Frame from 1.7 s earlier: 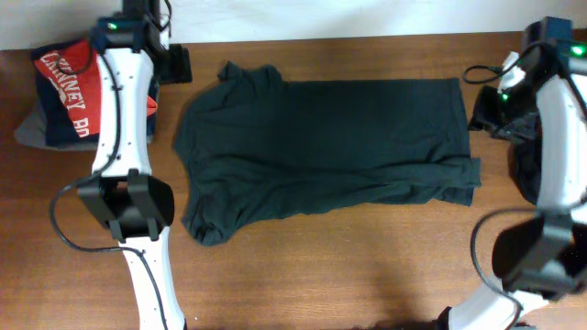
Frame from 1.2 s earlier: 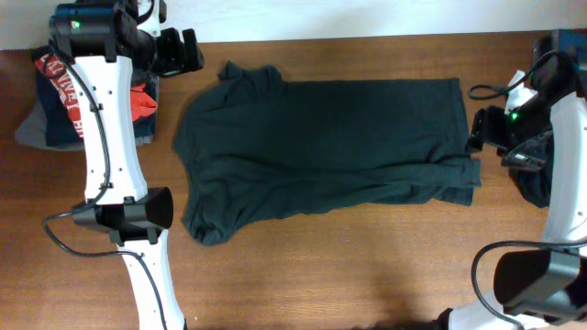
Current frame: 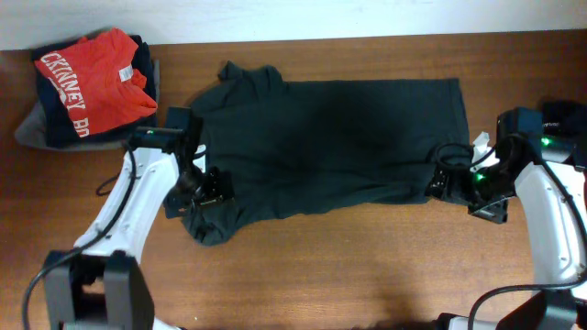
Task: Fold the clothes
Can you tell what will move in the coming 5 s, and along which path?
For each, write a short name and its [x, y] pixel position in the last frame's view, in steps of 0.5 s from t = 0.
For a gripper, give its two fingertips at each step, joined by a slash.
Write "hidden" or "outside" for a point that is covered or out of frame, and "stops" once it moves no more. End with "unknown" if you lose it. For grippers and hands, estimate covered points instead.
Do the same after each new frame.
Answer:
robot's left gripper: [191, 212]/[230, 201] [202, 215]/[232, 207] [215, 211]/[222, 209] [204, 209]/[204, 209] [191, 195]/[191, 195] [169, 195]/[178, 194] [152, 199]/[193, 191] stops
robot's right gripper: [427, 193]/[468, 211] [426, 193]/[467, 211] [426, 193]/[467, 211] [426, 192]/[467, 210] [422, 190]/[462, 207] [398, 177]/[436, 191] [376, 173]/[409, 194] [373, 167]/[401, 192] [382, 168]/[400, 183] [397, 160]/[400, 163] [389, 164]/[418, 183]

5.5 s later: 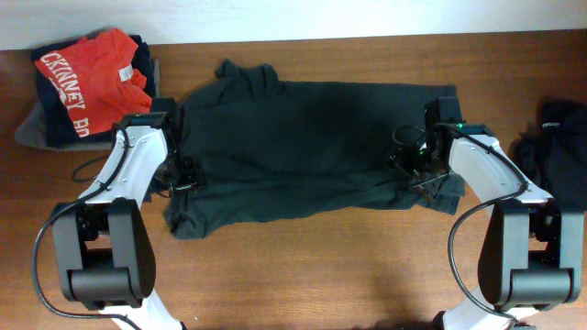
dark green t-shirt: [306, 147] [306, 147] [306, 147] [306, 147] [306, 145] [306, 144] [307, 142] [307, 141] [307, 141] [302, 143] [294, 147]
robot's left gripper: [152, 200]/[194, 191] [152, 200]/[194, 191] [153, 200]/[194, 191] [153, 200]/[194, 191] [152, 201]/[194, 192] [153, 198]/[194, 189] [128, 198]/[165, 186] [173, 177]/[184, 174] [257, 193]/[257, 193] [258, 208]/[258, 208] [220, 206]/[220, 206]
robot's right gripper: [389, 169]/[414, 189] [393, 174]/[412, 193] [406, 178]/[413, 185] [404, 182]/[413, 190] [408, 178]/[408, 178] [414, 155]/[414, 155] [427, 148]/[431, 150] [422, 137]/[451, 145] [426, 163]/[435, 165] [422, 162]/[434, 165] [420, 171]/[432, 173]

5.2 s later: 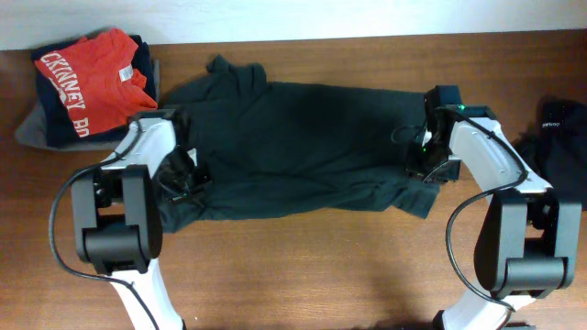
robot's left gripper: [203, 206]/[203, 206] [198, 206]/[198, 206] [198, 206]/[198, 206] [198, 206]/[198, 206] [196, 206]/[196, 206] [194, 207]/[194, 207] [184, 202]/[184, 202] [179, 197]/[179, 197] stops
robot's right gripper: [413, 177]/[425, 180] [399, 203]/[407, 206] [397, 197]/[426, 204] [413, 184]/[424, 187] [420, 170]/[420, 170] [415, 118]/[443, 127] [414, 162]/[443, 172] [400, 197]/[423, 205] [396, 204]/[419, 212] [396, 207]/[415, 214] [400, 210]/[413, 214]

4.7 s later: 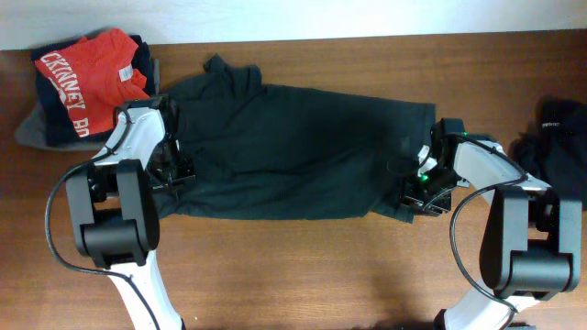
robot's left gripper: [179, 198]/[179, 198] [179, 198]/[179, 198] [179, 198]/[179, 198] [179, 199]/[179, 199] [178, 199]/[178, 199] [178, 199]/[178, 199] [178, 199]/[178, 199] [178, 199]/[178, 199] [178, 199]/[178, 199] [173, 200]/[173, 200] [158, 202]/[158, 202]
robot's right gripper: [398, 206]/[412, 211] [402, 207]/[418, 212] [404, 194]/[421, 199] [408, 185]/[426, 190] [410, 178]/[428, 183] [408, 181]/[425, 186] [403, 185]/[420, 190] [407, 187]/[412, 188] [410, 196]/[410, 196] [416, 212]/[416, 212] [418, 230]/[418, 230]

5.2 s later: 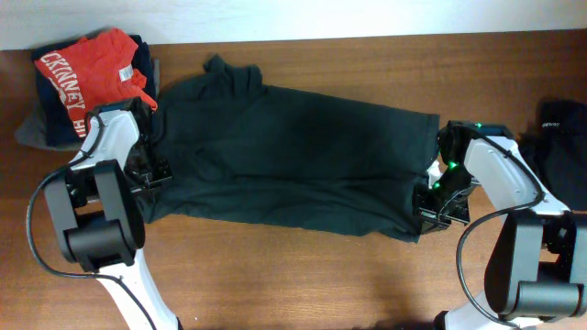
dark green t-shirt: [284, 158] [294, 161] [303, 164] [310, 166] stops
robot's left gripper: [155, 202]/[155, 202] [144, 199]/[144, 199] [143, 199]/[143, 199] [137, 177]/[137, 177] [204, 166]/[204, 166] [273, 201]/[273, 201] [277, 210]/[277, 210] [268, 208]/[268, 208] [258, 208]/[258, 208] [237, 202]/[237, 202] [225, 202]/[225, 202]
robot's right gripper: [420, 232]/[420, 232] [425, 246]/[425, 246] [459, 244]/[459, 244] [466, 207]/[501, 231] [434, 173]/[468, 189] [421, 176]/[422, 177] [409, 203]/[409, 203] [413, 209]/[413, 209] [417, 217]/[417, 217] [418, 215]/[418, 215] [421, 210]/[421, 210]

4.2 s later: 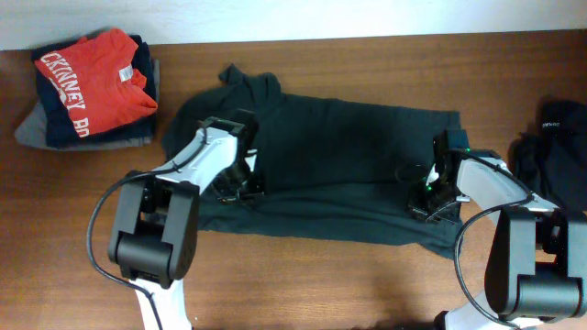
robot's left gripper: [252, 206]/[252, 206] [230, 202]/[230, 202] [210, 194]/[210, 194] [197, 176]/[197, 176] [177, 172]/[177, 172] [163, 99]/[207, 89] [201, 57]/[240, 53] [215, 73]/[244, 78] [220, 82]/[244, 89] [219, 83]/[239, 89] [218, 83]/[239, 89]
robot's right gripper: [418, 216]/[418, 217] [418, 214]/[418, 214] [434, 213]/[434, 213] [450, 216]/[451, 216] [468, 207]/[469, 207] [457, 104]/[491, 127] [420, 66]/[457, 77] [409, 89]/[444, 99] [413, 92]/[449, 100] [415, 92]/[452, 99] [425, 98]/[462, 105]

